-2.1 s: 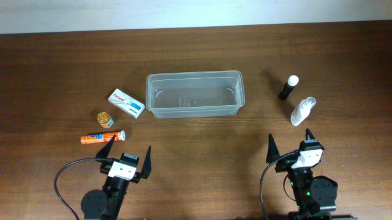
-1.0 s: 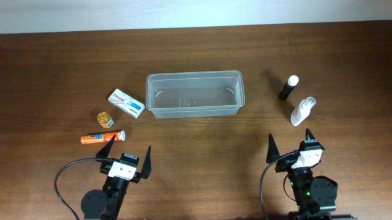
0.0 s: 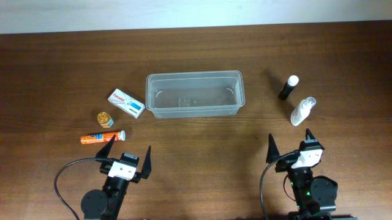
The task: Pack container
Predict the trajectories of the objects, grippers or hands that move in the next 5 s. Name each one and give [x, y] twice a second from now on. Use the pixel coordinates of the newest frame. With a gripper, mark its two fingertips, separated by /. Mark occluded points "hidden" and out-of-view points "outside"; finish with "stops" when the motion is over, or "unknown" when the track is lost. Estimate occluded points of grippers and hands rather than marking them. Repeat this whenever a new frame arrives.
white spray bottle with clear cap: [303, 111] [303, 111] [303, 111] [303, 111] [303, 111] [303, 111] [303, 111] [302, 111] [301, 111] [293, 102] [258, 74]
robot's right gripper: [271, 135]/[302, 131] [273, 134]/[305, 131] [283, 94]/[319, 92] [264, 77]/[294, 76] [282, 81]/[310, 91] [291, 96]/[320, 103] [286, 106]/[309, 111] [295, 109]/[303, 110] [296, 109]/[302, 110] [295, 97]/[301, 99] [250, 73]/[257, 72]

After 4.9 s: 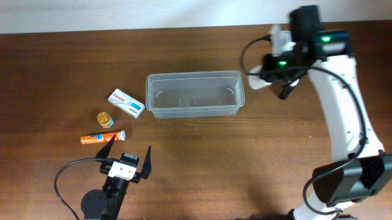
white spray bottle with clear cap: [264, 75] [233, 70] [233, 81] [230, 87] stops
robot's right gripper: [263, 76]/[270, 76] [230, 74]/[237, 72] [228, 82]/[234, 80] [225, 88]/[231, 87] [225, 86]/[231, 86] [224, 86]/[235, 85] [222, 84]/[237, 83] [237, 64]/[262, 64] [291, 64]/[315, 72] [281, 79]/[301, 87] [282, 87]/[293, 91]

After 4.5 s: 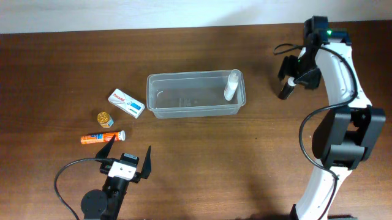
dark bottle with white cap: [288, 87] [289, 88] [291, 89] [295, 70] [242, 57] [221, 87] [223, 95] [225, 98] [229, 98] stops
robot's right gripper: [281, 79]/[301, 87] [282, 87]/[293, 91] [285, 90]/[290, 92] [290, 69]/[296, 71] [237, 59]/[243, 58] [216, 89]/[222, 86] [219, 101]/[225, 99] [221, 104]/[227, 102] [225, 102]/[234, 100] [224, 104]/[238, 100] [218, 73]/[242, 67]

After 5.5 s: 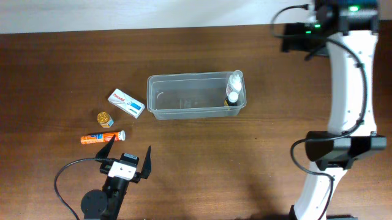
robot's left gripper: [116, 136]/[148, 146] [113, 136]/[145, 145] [85, 124]/[125, 129] [86, 79]/[121, 89] [109, 82]/[135, 87] [109, 96]/[133, 83] [110, 106]/[131, 89] [114, 112]/[134, 95] [116, 112]/[133, 100] [112, 111]/[130, 99] [112, 109]/[130, 98]
robot's right gripper: [289, 47]/[324, 51] [328, 48]/[363, 59] stops

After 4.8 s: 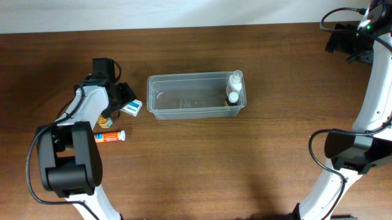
white Panadol box: [124, 103] [119, 104] [120, 99] [118, 83] [145, 65] [180, 77] [191, 88] [199, 91] [204, 91] stops
robot's left gripper: [111, 109]/[129, 98] [112, 110]/[130, 99] [115, 108]/[126, 101] [113, 83]/[123, 79] [140, 59]/[152, 62] [182, 74]/[190, 82] [191, 84]/[196, 92] [201, 85]/[205, 95] [204, 83]/[206, 94] [207, 83]/[208, 95] [209, 81]/[209, 98]

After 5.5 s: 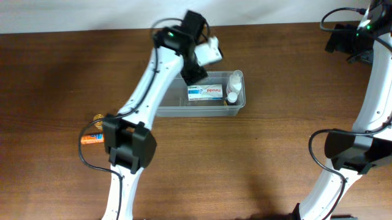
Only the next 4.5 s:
small jar with gold lid: [102, 122] hidden [102, 122] [102, 122] [102, 122] [102, 122] [103, 122] [104, 121] [113, 96] hidden
robot's left gripper: [191, 62]/[200, 79] [142, 62]/[161, 69] [92, 63]/[118, 63] [76, 95]/[101, 90] [81, 107]/[109, 100] [90, 121]/[113, 115] [99, 125]/[113, 121] [102, 124]/[111, 122] [104, 100]/[114, 99] [147, 75]/[157, 79]

